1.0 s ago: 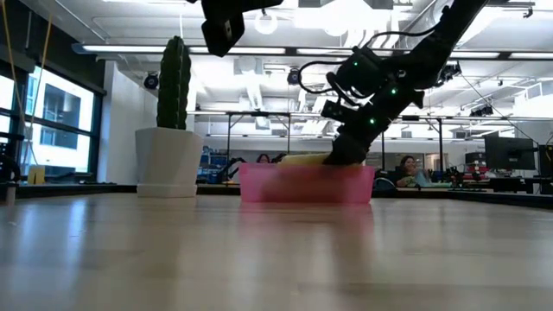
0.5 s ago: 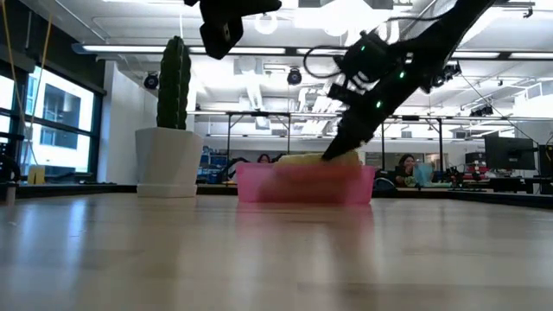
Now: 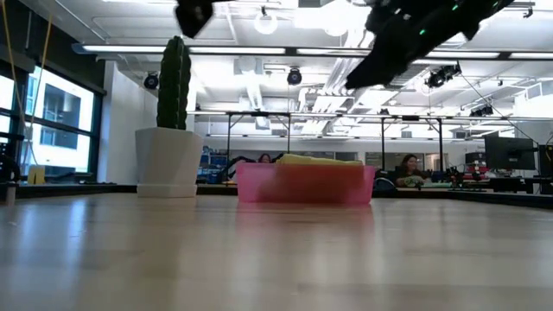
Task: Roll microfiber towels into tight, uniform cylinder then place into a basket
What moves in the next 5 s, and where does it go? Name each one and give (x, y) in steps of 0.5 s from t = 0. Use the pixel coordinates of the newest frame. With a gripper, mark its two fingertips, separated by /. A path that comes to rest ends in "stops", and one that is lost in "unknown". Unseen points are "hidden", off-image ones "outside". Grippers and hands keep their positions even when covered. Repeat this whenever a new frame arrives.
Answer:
robot's left gripper: outside (155, 22)/(155, 17) (130, 67)/(131, 61) (153, 84)/(153, 77) (148, 96)/(152, 91) stops
robot's right gripper: (342, 81)/(342, 87) (385, 60)/(375, 73) (391, 102)/(382, 114) (398, 109)/(390, 121) (390, 120)/(390, 127) (401, 152)/(401, 156) (419, 145)/(417, 150) (414, 106)/(414, 115) (415, 96)/(417, 105) stops

